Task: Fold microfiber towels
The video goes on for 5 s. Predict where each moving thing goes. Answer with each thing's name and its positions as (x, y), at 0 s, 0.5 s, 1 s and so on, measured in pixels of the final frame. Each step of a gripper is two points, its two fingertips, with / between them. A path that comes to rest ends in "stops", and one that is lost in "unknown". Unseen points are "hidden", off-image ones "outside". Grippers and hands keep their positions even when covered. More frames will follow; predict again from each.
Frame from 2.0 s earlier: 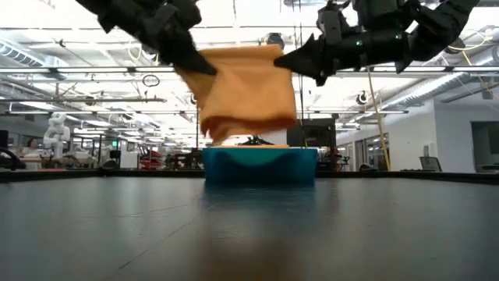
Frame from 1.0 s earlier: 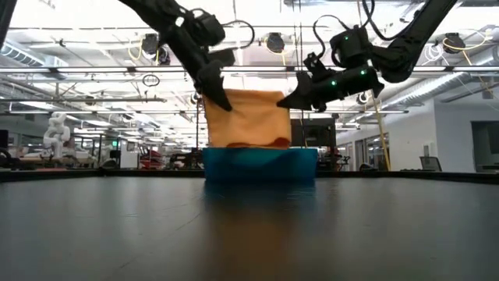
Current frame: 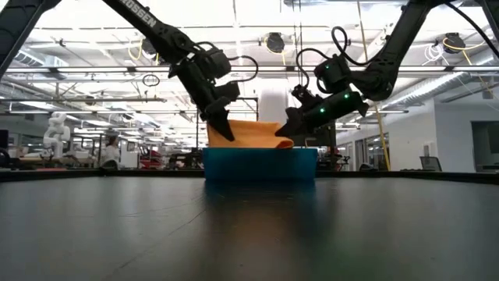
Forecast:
left gripper: (233, 140)/(231, 139) (228, 148)/(226, 144) (235, 122)/(230, 122) (241, 97)/(235, 100) outside (126, 20)/(125, 22) (105, 46)/(104, 48) (119, 67)/(118, 69) stops
right gripper: (274, 135)/(277, 133) (281, 140)/(282, 140) (278, 109)/(280, 111) (275, 78)/(278, 82) (323, 9)/(325, 22) (365, 31)/(366, 35) (373, 72)/(373, 74) (376, 68)/(377, 70) stops

